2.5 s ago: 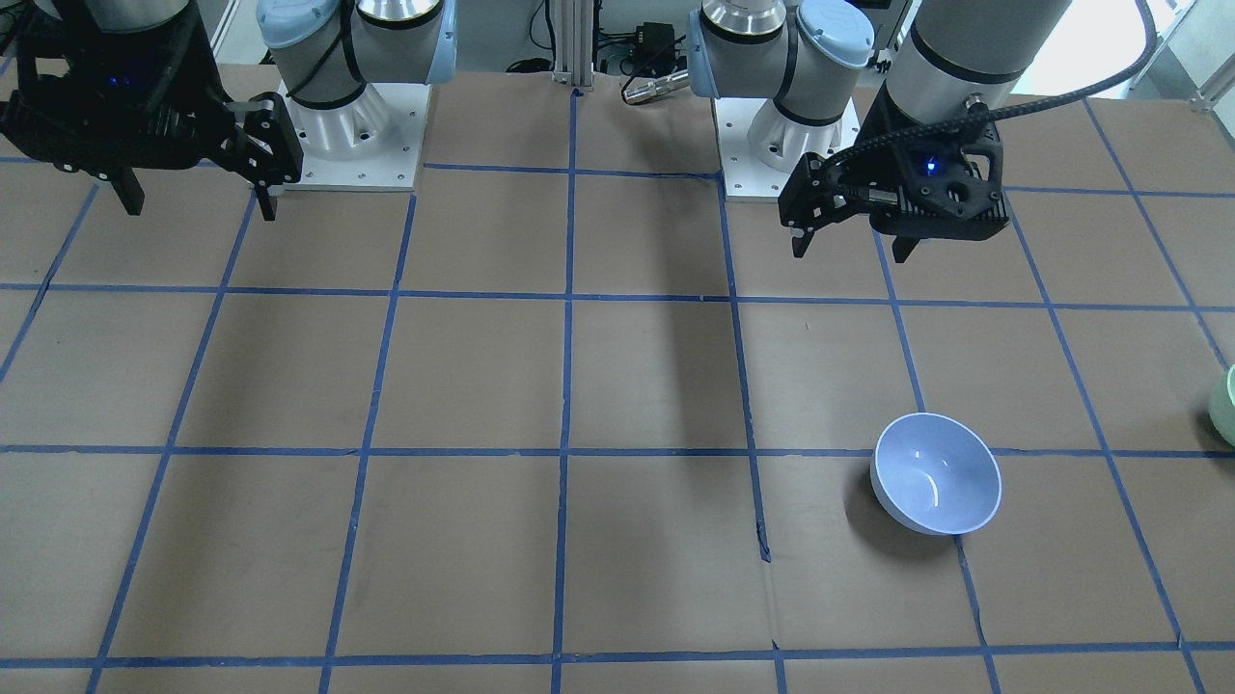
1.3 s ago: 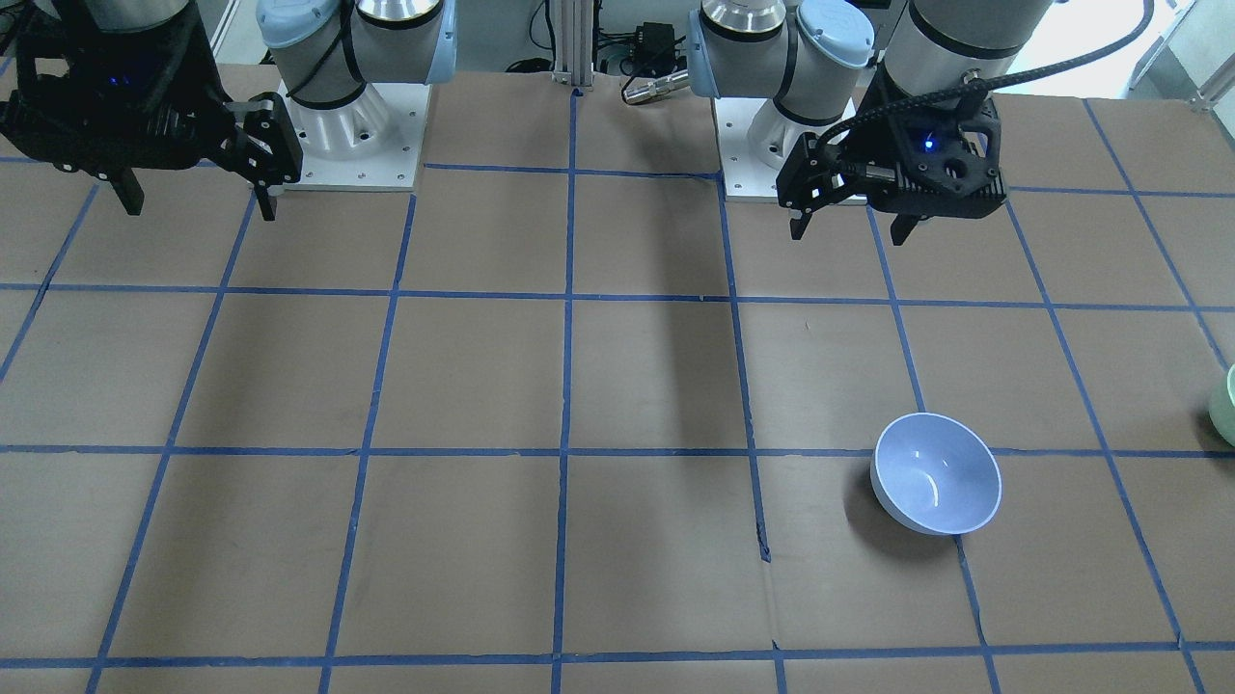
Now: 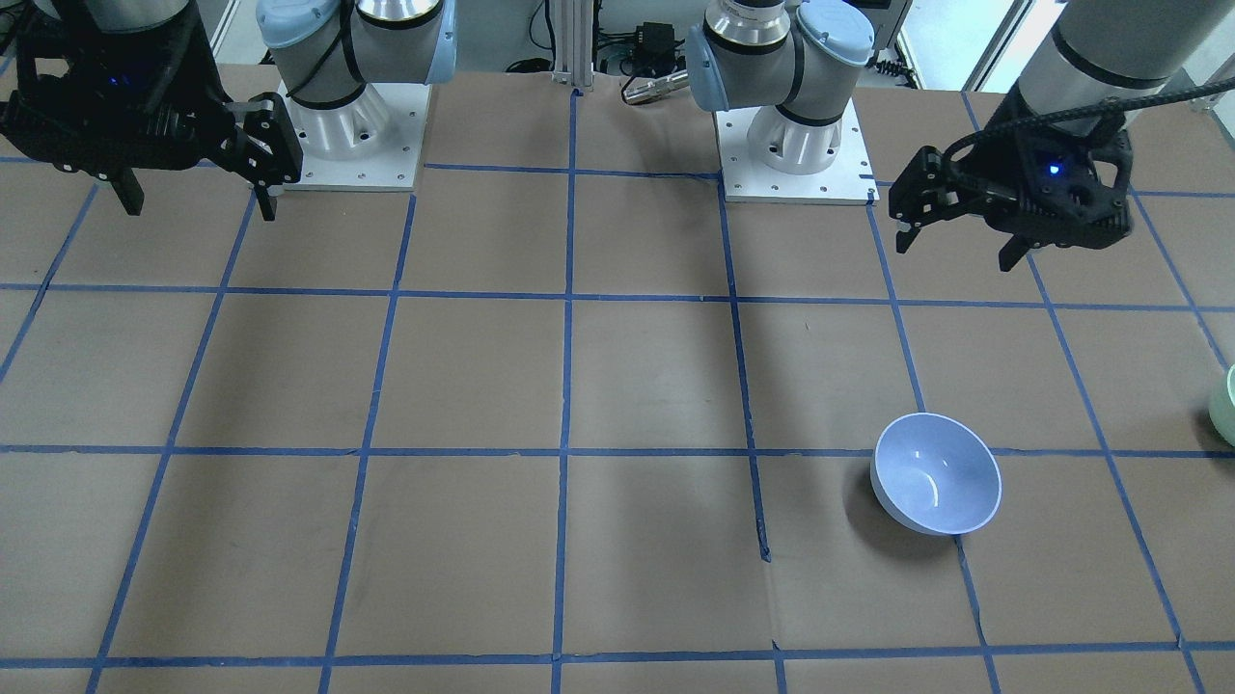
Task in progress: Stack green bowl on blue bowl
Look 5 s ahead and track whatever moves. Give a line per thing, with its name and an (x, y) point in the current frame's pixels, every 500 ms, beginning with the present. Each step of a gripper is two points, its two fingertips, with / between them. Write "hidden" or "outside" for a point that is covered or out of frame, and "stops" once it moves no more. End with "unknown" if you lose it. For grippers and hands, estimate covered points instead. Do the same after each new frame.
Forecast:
robot's left gripper: (999, 266)/(906, 249) (1104, 278)/(1011, 251) (1173, 298)/(1088, 260) (1228, 317)/(1152, 270) outside/(1194, 270) outside/(1221, 284) outside/(1233, 295) outside outside/(1229, 335) outside/(1227, 345) outside/(1225, 355)

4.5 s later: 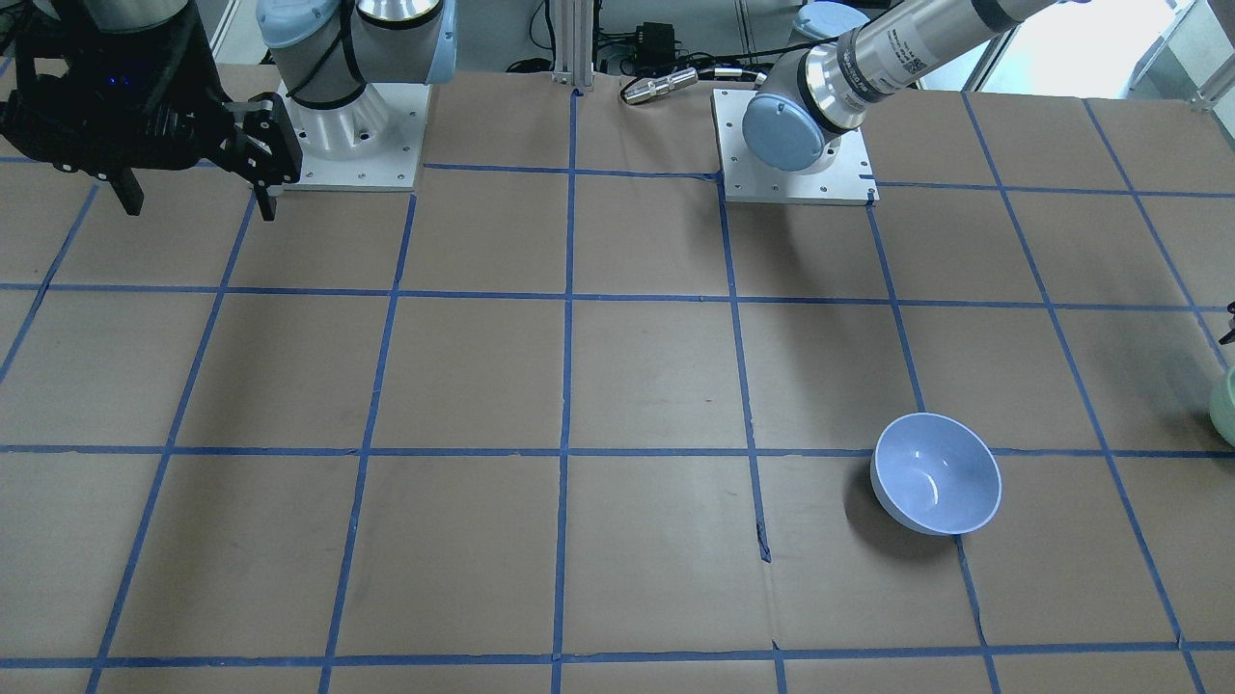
green bowl: (1227, 407) (1227, 407) (1230, 408) (1232, 410) hidden hidden hidden hidden hidden hidden (1088, 495)
robot's left gripper: outside/(1227, 345) outside/(1225, 355) outside/(1222, 364) outside outside outside outside outside outside (1174, 437)/(1169, 433) (1039, 443)/(1035, 439)

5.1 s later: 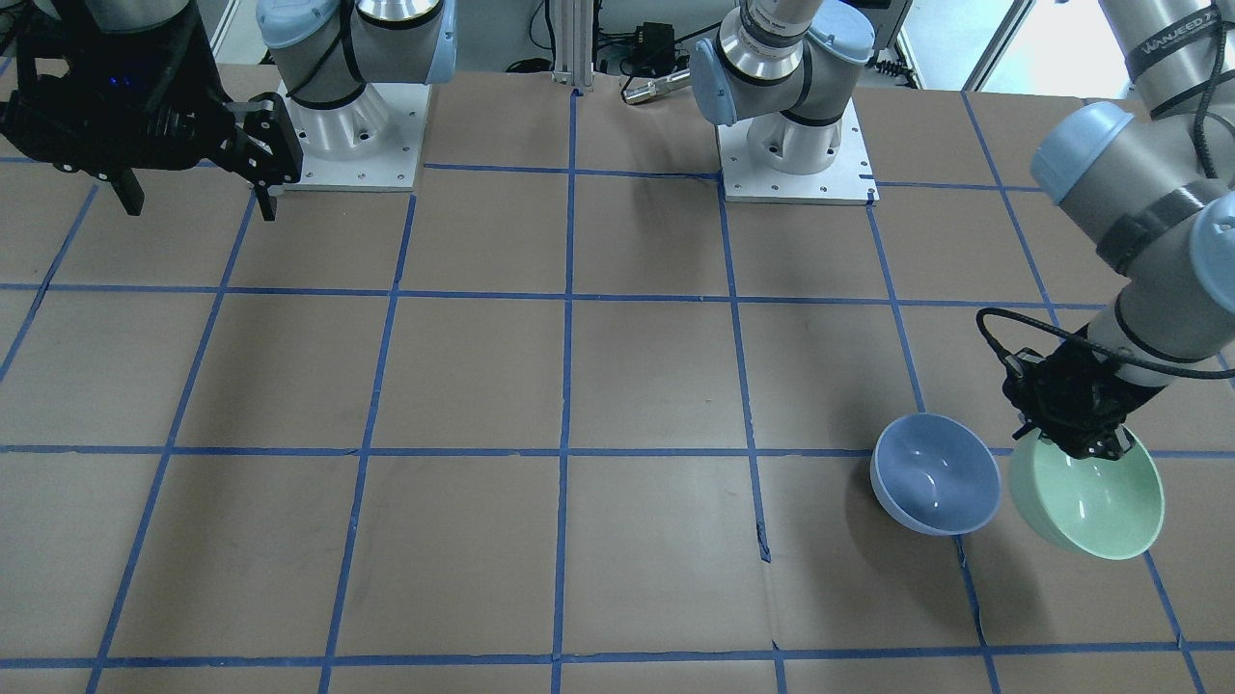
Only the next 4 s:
green bowl: (1088, 495) (1037, 477) (985, 459) (963, 459) (951, 464) (942, 468) stops
robot's left gripper: (1029, 441)/(1025, 437) (956, 417)/(952, 413) (917, 410)/(913, 406) (920, 412)/(913, 406) (929, 420)/(880, 384) (928, 384)/(851, 356) (916, 319)/(829, 308) (870, 251)/(778, 246) (867, 246)/(776, 240)

